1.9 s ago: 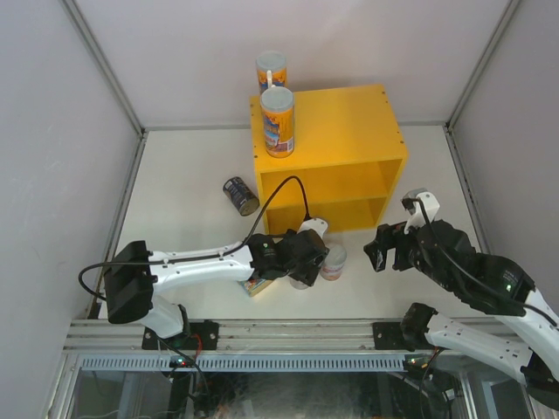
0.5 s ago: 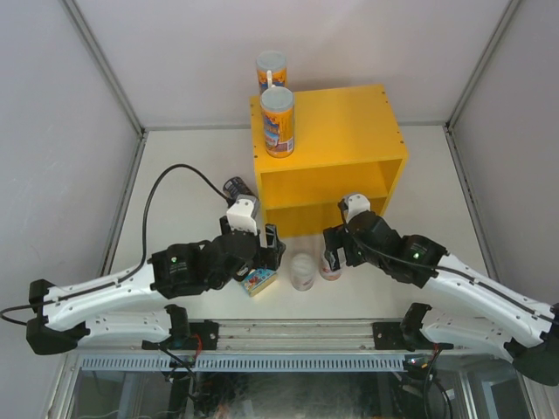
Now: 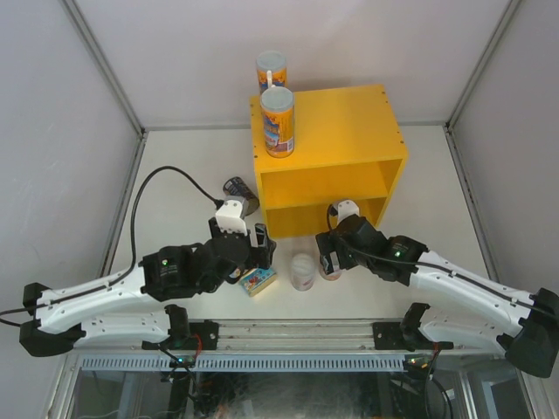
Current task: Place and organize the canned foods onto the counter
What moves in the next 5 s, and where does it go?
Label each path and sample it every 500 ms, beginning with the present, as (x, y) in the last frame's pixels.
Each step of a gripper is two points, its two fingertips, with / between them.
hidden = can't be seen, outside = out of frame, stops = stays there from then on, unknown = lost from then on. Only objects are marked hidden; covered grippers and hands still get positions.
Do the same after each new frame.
white can with red label: (333, 261) (332, 261) (331, 260) (339, 261) (338, 241) (334, 214) (331, 188) (334, 170) (334, 153) (330, 136) (322, 115)
robot's left gripper: (245, 238)/(274, 243) (242, 240)/(270, 244) (240, 242)/(269, 246) (237, 242)/(265, 246) (234, 242)/(262, 245) (230, 241)/(259, 244) (228, 241)/(256, 243) (225, 239)/(253, 241) (222, 238)/(249, 239) stops
robot's right gripper: (322, 260)/(349, 249) (321, 262)/(347, 251) (323, 259)/(344, 251) (331, 262)/(351, 253) (331, 241)/(353, 232) (335, 205)/(359, 193) (324, 182)/(350, 168) (330, 156)/(358, 144) (325, 145)/(354, 134) (321, 125)/(349, 117) (309, 102)/(335, 94)

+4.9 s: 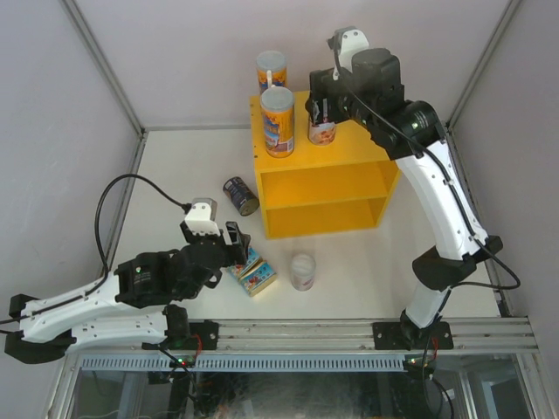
white can with red label: (323, 116) (313, 102) (318, 93) (316, 90) stops
robot's right gripper: (311, 104)/(337, 96) (301, 90)/(326, 83) (306, 80)/(331, 74) (304, 77)/(329, 70) (304, 76)/(329, 70) (305, 76)/(329, 69) (304, 86)/(331, 79) (303, 90)/(332, 83) (308, 91)/(337, 84) (314, 89)/(345, 82) (325, 135)/(356, 125)

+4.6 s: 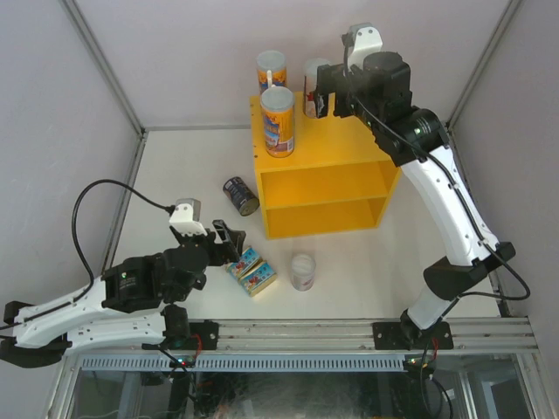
white can with red label: (302, 271) (302, 271) (302, 271) (302, 271) (302, 271) (302, 271) (302, 271) (302, 267) (305, 269) (312, 261) (320, 224)
robot's left gripper: (217, 233)/(244, 232) (220, 239)/(247, 237) (223, 246)/(248, 241) (226, 250)/(250, 244) (224, 252)/(248, 247) (218, 255)/(243, 249) (216, 255)/(241, 249) stops
robot's right gripper: (314, 95)/(346, 87) (328, 156)/(359, 145) (322, 245)/(348, 230) (309, 279)/(334, 264) (295, 280)/(319, 265) (292, 276)/(315, 262) (292, 272)/(314, 259) (291, 265)/(310, 253) (296, 269)/(314, 257) (301, 265)/(320, 251) (310, 227)/(333, 212)

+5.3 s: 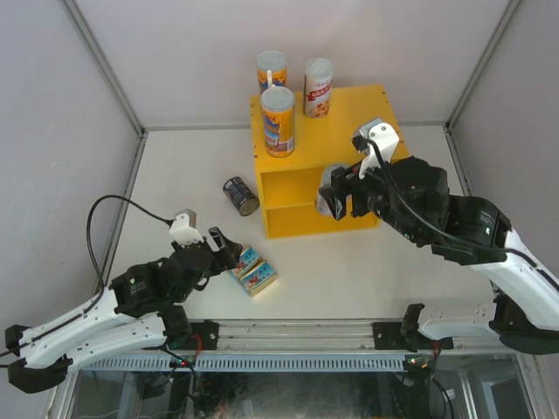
white can with red label: (333, 189) (334, 155) (328, 135) (323, 123) (323, 116) stops
robot's right gripper: (324, 186)/(350, 172) (324, 145)/(352, 133) (317, 122)/(344, 112) (312, 108)/(338, 100) (313, 102)/(338, 94) (310, 99)/(334, 92) (308, 102)/(333, 94) (308, 105)/(333, 97) (308, 106)/(333, 98) (305, 110)/(335, 101) (308, 109)/(338, 99)

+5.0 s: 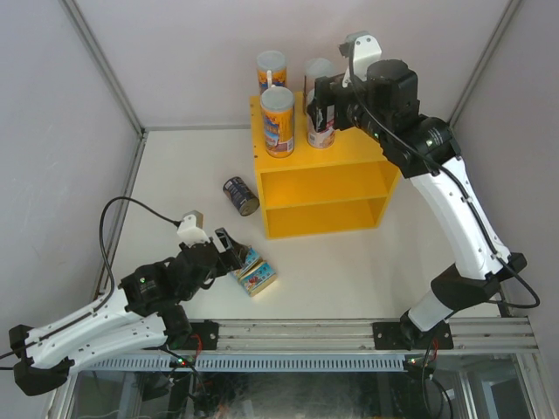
robot's left gripper: (222, 255)/(246, 248) (220, 258)/(243, 249) (221, 262)/(244, 252) (222, 250)/(242, 234) (228, 221)/(244, 201) (231, 211)/(246, 191) (232, 207)/(249, 188) (234, 208)/(251, 190) (238, 210)/(254, 195) stops
robot's right gripper: (309, 108)/(339, 98) (310, 108)/(342, 97) (313, 122)/(347, 107) (339, 184)/(371, 169) (342, 205)/(372, 190) (337, 204)/(367, 188) (335, 200)/(364, 185) (335, 200)/(363, 186) (339, 203)/(366, 189) stops

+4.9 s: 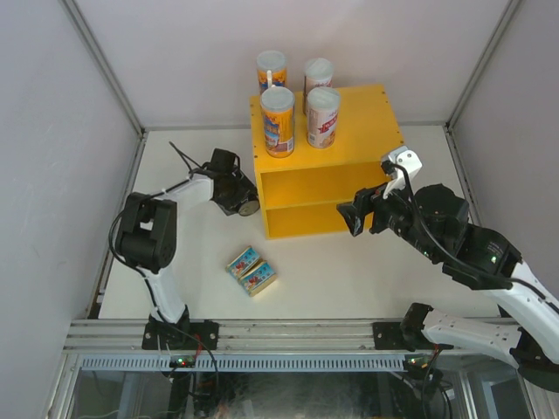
dark blue can: (244, 198) (242, 205) (240, 209) (237, 212) (232, 215) (228, 216) (224, 229) (232, 246) (251, 266) (269, 268) (282, 271)
robot's left gripper: (240, 210)/(256, 196) (238, 218)/(253, 203) (235, 220)/(250, 205) (231, 223)/(246, 208) (226, 227)/(241, 211) (220, 229)/(235, 212) (215, 240)/(230, 223) (222, 258)/(238, 242) (239, 276)/(259, 266) (256, 275)/(279, 268) (269, 276)/(293, 272)
robot's right gripper: (339, 204)/(366, 191) (342, 204)/(368, 191) (344, 207)/(371, 194) (348, 208)/(375, 196) (353, 209)/(379, 197) (353, 209)/(380, 197) (353, 206)/(380, 195) (351, 208)/(377, 198) (356, 208)/(382, 199) (358, 220)/(383, 210) (352, 248)/(374, 237)

